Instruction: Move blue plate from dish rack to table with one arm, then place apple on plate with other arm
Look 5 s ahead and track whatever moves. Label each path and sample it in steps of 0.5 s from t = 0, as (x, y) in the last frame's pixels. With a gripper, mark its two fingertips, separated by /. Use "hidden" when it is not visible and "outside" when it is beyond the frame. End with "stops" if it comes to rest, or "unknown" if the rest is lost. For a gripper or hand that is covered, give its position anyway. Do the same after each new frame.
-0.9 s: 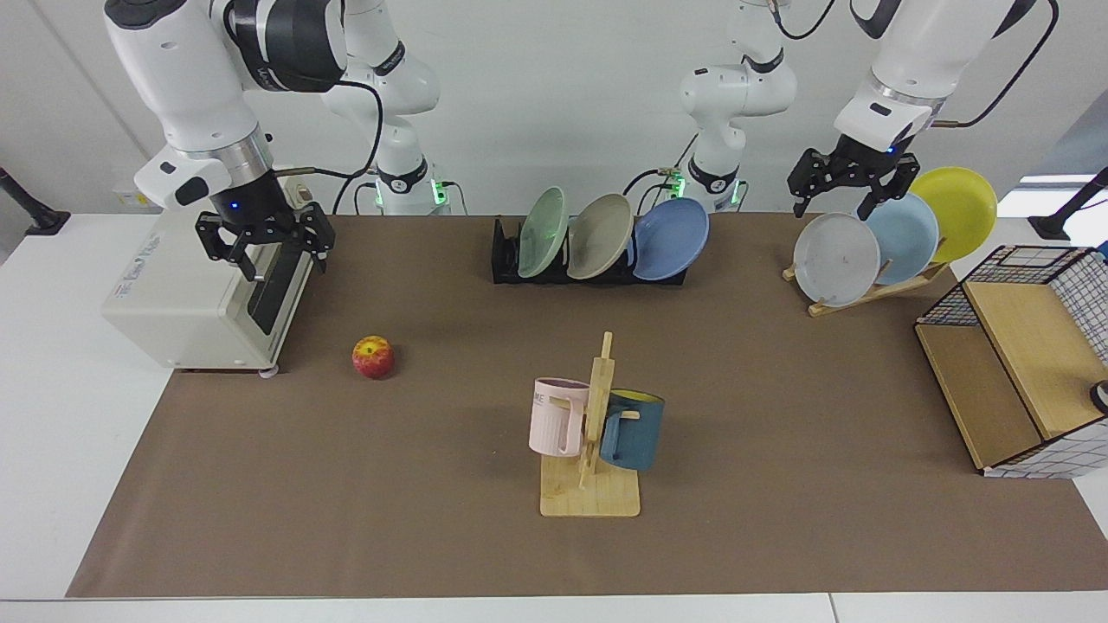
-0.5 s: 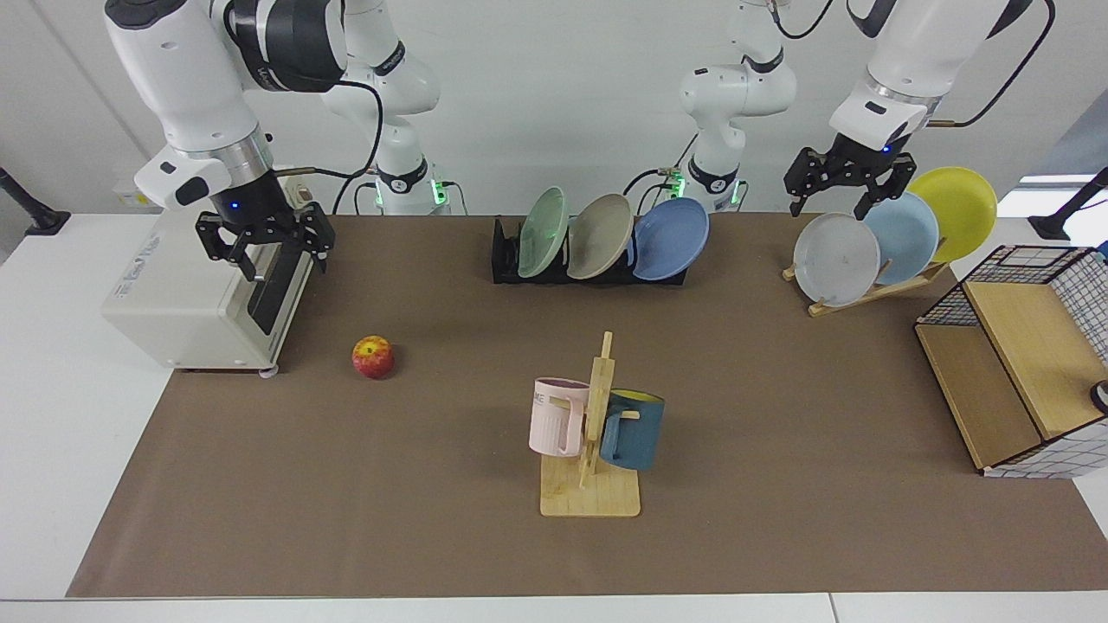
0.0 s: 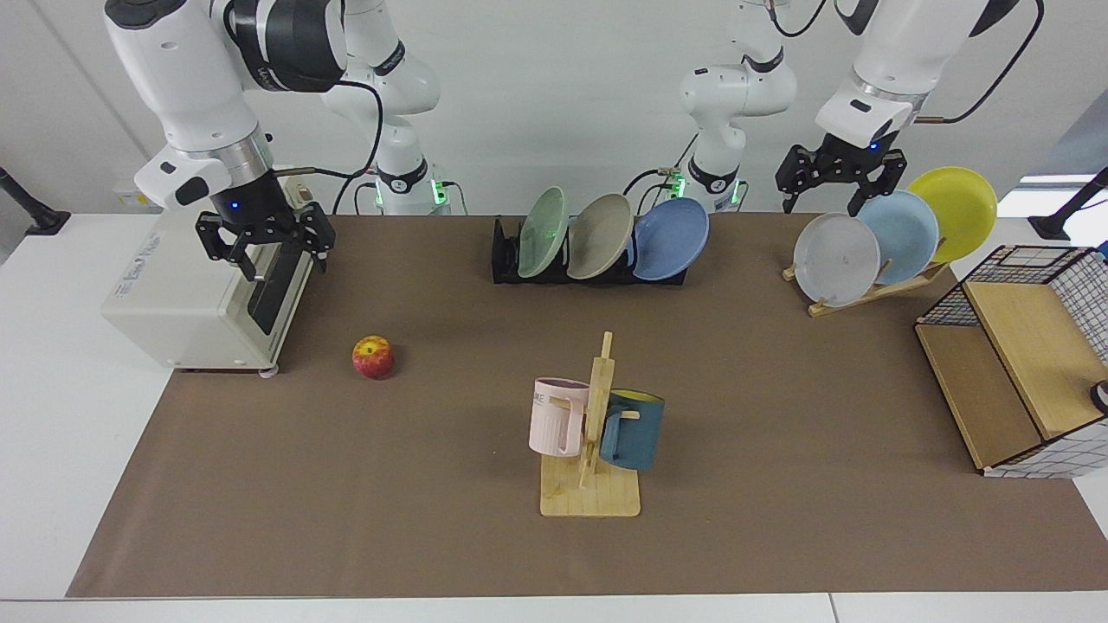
blue plate: (670, 239) (670, 239) (670, 239) (670, 239) (670, 239) (671, 240) (687, 236) (693, 267) (634, 312) (587, 330) (581, 335)
red apple: (372, 356) (372, 356) (372, 356) (372, 356) (372, 356) (372, 356) (372, 356) (372, 356) (370, 357) (359, 353) (344, 341)
left gripper: (251, 280)/(324, 272) (251, 280)/(324, 272) (251, 280)/(324, 272) (253, 280)/(326, 272) (277, 297)/(346, 290) (307, 343)/(369, 337) (328, 371)/(384, 366) (342, 374)/(393, 368) (347, 372)/(394, 368) (337, 366)/(384, 363) (320, 352)/(370, 350)
right gripper: (786, 213)/(853, 216) (722, 219)/(779, 214) (685, 228)/(735, 216) (686, 236)/(736, 224) (687, 242)/(726, 233) (698, 236)/(715, 233) (723, 220)/(731, 218) (737, 253)/(745, 250) (681, 306)/(688, 304) (632, 329)/(639, 328) (623, 336)/(641, 336)

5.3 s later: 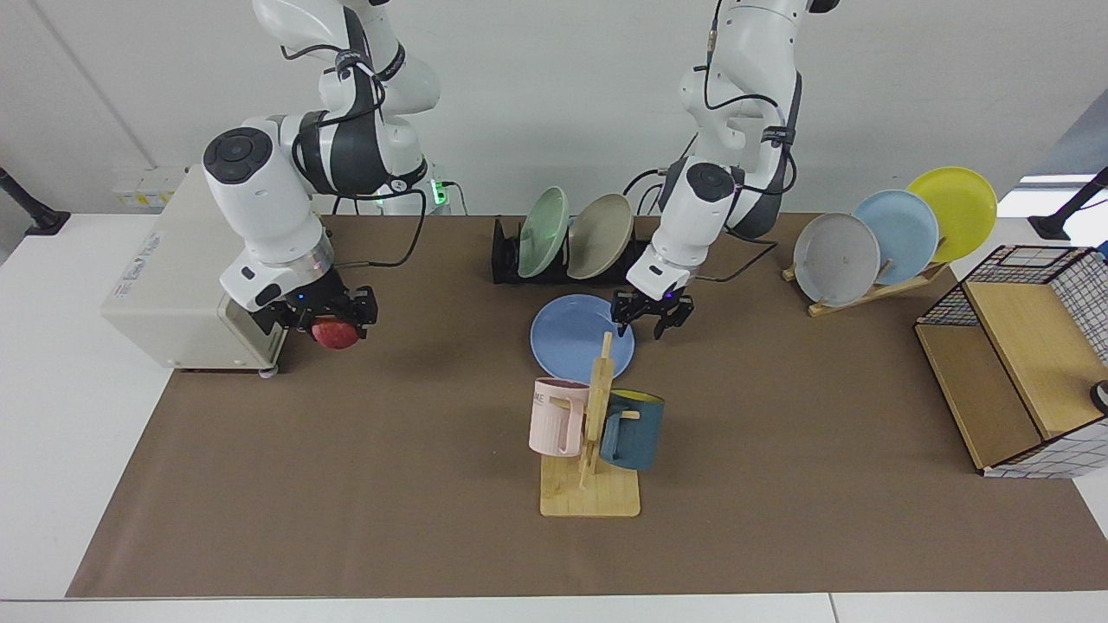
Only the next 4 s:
red apple: (336, 329) (398, 321) (493, 318) (558, 332) (580, 346) stops
left gripper: (310, 339)/(364, 337) (372, 330)/(425, 332) (470, 327)/(518, 329) (538, 340)/(580, 343) (561, 353)/(599, 356) (551, 350)/(608, 353) (423, 357)/(487, 353) (279, 357)/(347, 351) (242, 282)/(315, 277)
right gripper: (620, 337)/(658, 339) (670, 316)/(725, 317) (752, 277)/(813, 277) (800, 251)/(863, 253) (796, 244)/(860, 247) stops

